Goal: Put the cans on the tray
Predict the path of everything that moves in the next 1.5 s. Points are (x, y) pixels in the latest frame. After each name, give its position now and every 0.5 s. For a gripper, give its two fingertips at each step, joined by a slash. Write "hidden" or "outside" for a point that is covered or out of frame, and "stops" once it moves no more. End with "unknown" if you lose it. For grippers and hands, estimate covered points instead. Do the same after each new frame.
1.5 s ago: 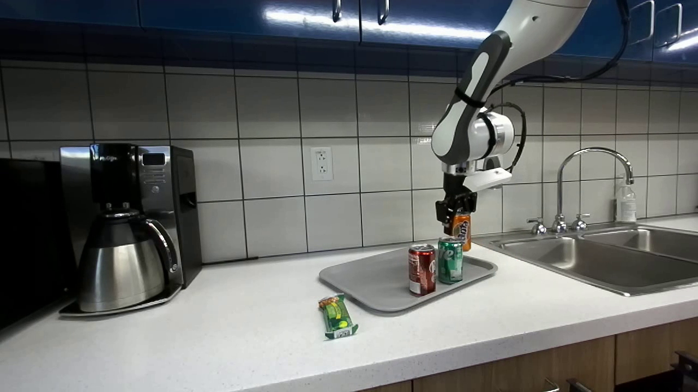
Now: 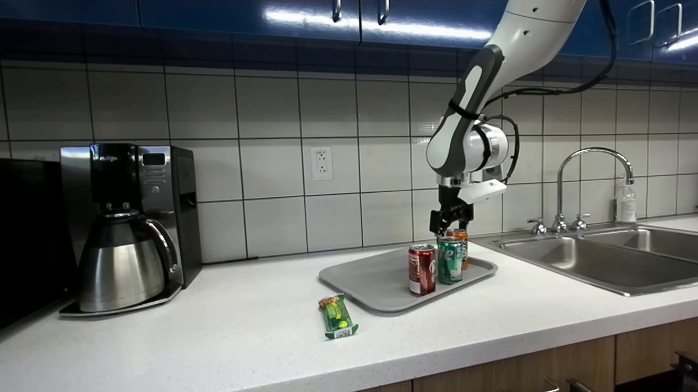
gripper: (461, 236)/(442, 245) (459, 227)/(440, 237) (460, 215)/(441, 224) (471, 208)/(451, 217)

